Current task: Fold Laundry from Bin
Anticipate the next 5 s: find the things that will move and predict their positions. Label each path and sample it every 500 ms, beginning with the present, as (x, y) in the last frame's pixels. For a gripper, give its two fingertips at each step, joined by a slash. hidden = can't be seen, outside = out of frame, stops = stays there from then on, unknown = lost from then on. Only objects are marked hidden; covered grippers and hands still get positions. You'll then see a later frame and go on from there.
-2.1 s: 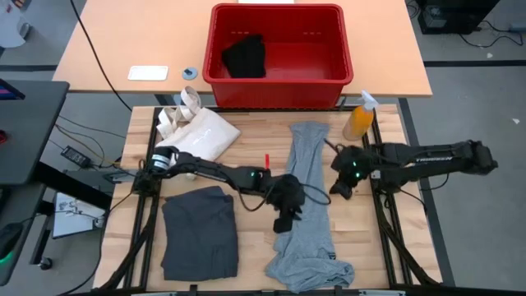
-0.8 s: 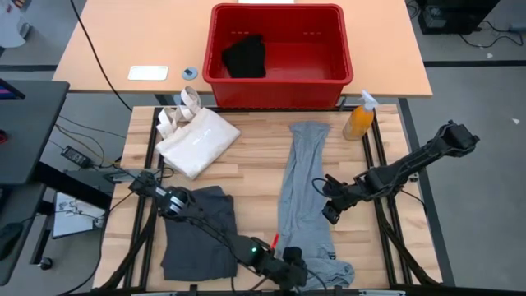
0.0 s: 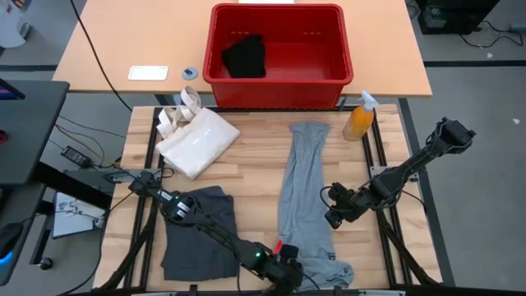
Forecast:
grey-blue t-shirt: (307, 214) (307, 209) (306, 204) (306, 198) (305, 191) (302, 184) (302, 182) (302, 181) (301, 178) (302, 173) (304, 169)
robot's left gripper: (297, 275)/(294, 288) (298, 274)/(298, 275) (301, 246)/(302, 247) (308, 213)/(309, 214) (304, 200)/(305, 201) (300, 185)/(300, 185) (299, 184)/(299, 185) (299, 180)/(299, 180) (299, 179)/(299, 180) (298, 180)/(298, 180) (296, 157)/(296, 158)
robot's right gripper: (325, 216)/(327, 214) (328, 222)/(330, 219) (327, 215)/(328, 213) (333, 210)/(333, 208) (334, 200)/(335, 197) (331, 233)/(328, 228) (332, 242)/(324, 227) (322, 236)/(317, 225) (315, 230)/(313, 227) (324, 208)/(324, 208) (337, 170)/(337, 170)

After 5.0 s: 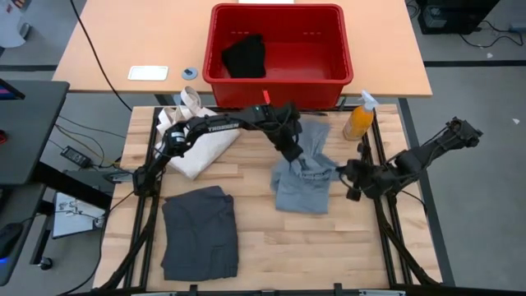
grey-blue t-shirt: (304, 169) (304, 157) (304, 152) (303, 146) (303, 145) (303, 144) (303, 143) (305, 142) (306, 141) (306, 142) (309, 147)
robot's left gripper: (296, 157)/(296, 158) (302, 135)/(302, 136) (300, 115)/(301, 115) (301, 109)/(301, 110) (305, 102)/(305, 103) (304, 98)/(306, 106) (291, 134)/(291, 145) (279, 162)/(275, 172) (277, 155)/(273, 164) (274, 164)/(272, 168) (274, 164)/(274, 164)
robot's right gripper: (337, 170)/(337, 170) (340, 145)/(340, 145) (341, 127)/(342, 126) (336, 120)/(337, 119) (342, 114)/(343, 113) (336, 117)/(344, 113) (318, 151)/(324, 144) (311, 175)/(314, 165) (307, 181)/(310, 169) (308, 182)/(310, 174) (317, 181)/(317, 181)

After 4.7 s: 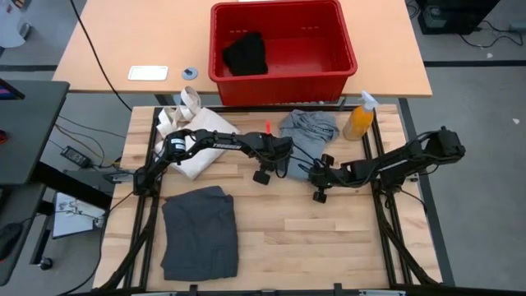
grey-blue t-shirt: (307, 143) (311, 150) (317, 165) (319, 183) (317, 195) stops
robot's left gripper: (272, 166)/(272, 166) (280, 162)/(280, 162) (285, 181)/(285, 181) (291, 206)/(291, 207) (291, 197)/(291, 210) (299, 161)/(300, 170) (296, 161)/(297, 169) (299, 156)/(299, 164) (302, 158)/(302, 166) (304, 164)/(304, 172) (307, 150)/(308, 157)
robot's right gripper: (309, 179)/(309, 178) (323, 179)/(323, 178) (339, 185)/(339, 184) (346, 216)/(345, 213) (347, 209)/(347, 200) (343, 191)/(345, 183) (336, 169)/(342, 167) (337, 172)/(345, 172) (339, 177)/(352, 176) (340, 177)/(346, 176) (348, 162)/(349, 162)

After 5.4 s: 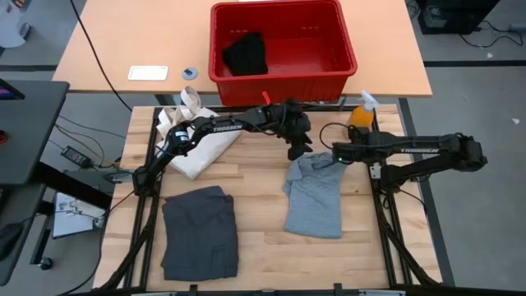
grey-blue t-shirt: (315, 196) (315, 196) (315, 196) (314, 192) (314, 187) (313, 183) (313, 183) (312, 184) (310, 186) (308, 191) (305, 195)
robot's left gripper: (312, 143)/(312, 151) (309, 150)/(309, 157) (307, 156)/(308, 162) (316, 142)/(316, 142) (305, 146)/(305, 150) (295, 124)/(298, 132) (301, 165)/(300, 170) (302, 194)/(302, 199) (301, 198)/(301, 203) (298, 210)/(298, 216) (289, 223)/(289, 229)
robot's right gripper: (354, 149)/(354, 149) (343, 151)/(347, 150) (340, 152)/(345, 152) (341, 149)/(347, 148) (335, 149)/(340, 148) (331, 157)/(335, 156) (327, 173)/(332, 172) (332, 163)/(337, 161) (326, 177)/(330, 175) stops

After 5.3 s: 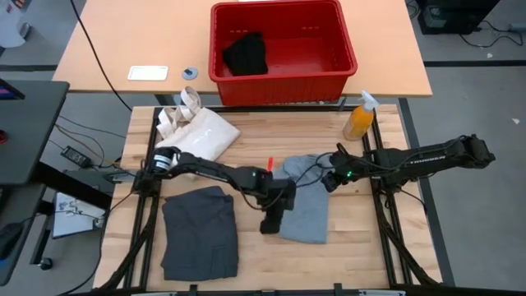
robot's left gripper: (281, 216)/(281, 222) (274, 176)/(275, 182) (281, 171)/(281, 176) (274, 175)/(274, 181) (278, 177)/(278, 182) (284, 177)/(284, 182) (287, 188)/(288, 193) (292, 184)/(293, 190) (290, 184)/(292, 189) (291, 182)/(293, 188) (304, 179)/(305, 185)
robot's right gripper: (321, 182)/(324, 180) (319, 189)/(322, 187) (300, 190)/(301, 185) (284, 197)/(285, 188) (285, 191)/(285, 190) (291, 188)/(291, 188) (295, 192)/(296, 189) (298, 178)/(301, 171) (292, 177)/(295, 171) (296, 167)/(296, 166) (301, 161)/(302, 161)

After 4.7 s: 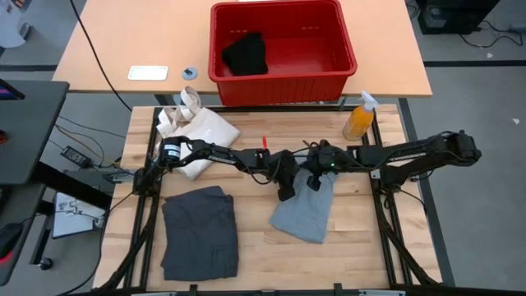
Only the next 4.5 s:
robot's left gripper: (294, 179)/(295, 185) (307, 188)/(307, 193) (299, 188)/(300, 193) (286, 181)/(287, 186) (288, 164)/(289, 170) (293, 176)/(293, 179) (294, 159)/(294, 159) (290, 153)/(290, 155) (288, 156)/(290, 163) (277, 201)/(279, 207)
robot's right gripper: (300, 165)/(300, 165) (301, 163)/(302, 162) (301, 165)/(303, 160) (302, 174)/(304, 168) (310, 187)/(312, 182) (316, 199)/(319, 194) (320, 205)/(323, 201) (320, 205)/(323, 201) (319, 200)/(323, 196) (319, 194)/(322, 190)

